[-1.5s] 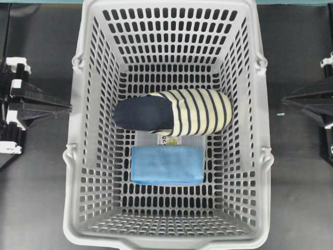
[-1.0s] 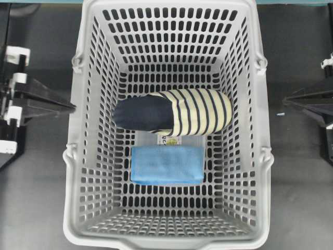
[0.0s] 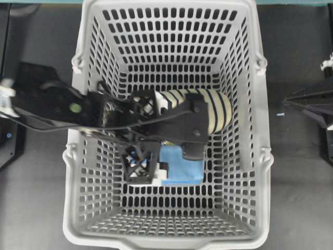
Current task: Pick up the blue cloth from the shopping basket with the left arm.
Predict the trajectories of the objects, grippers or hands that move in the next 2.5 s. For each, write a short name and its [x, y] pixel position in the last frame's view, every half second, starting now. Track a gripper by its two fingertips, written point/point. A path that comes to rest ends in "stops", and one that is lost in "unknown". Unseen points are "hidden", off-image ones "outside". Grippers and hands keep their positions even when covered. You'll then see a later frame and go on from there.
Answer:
blue cloth: [167, 165] [167, 165] [166, 164] [166, 160] [164, 151] [163, 147]
left gripper: [162, 170]/[162, 108] [167, 180]/[167, 137] [166, 168]/[166, 154] [166, 160]/[166, 151] [164, 147]/[164, 139] [163, 142]/[163, 134]

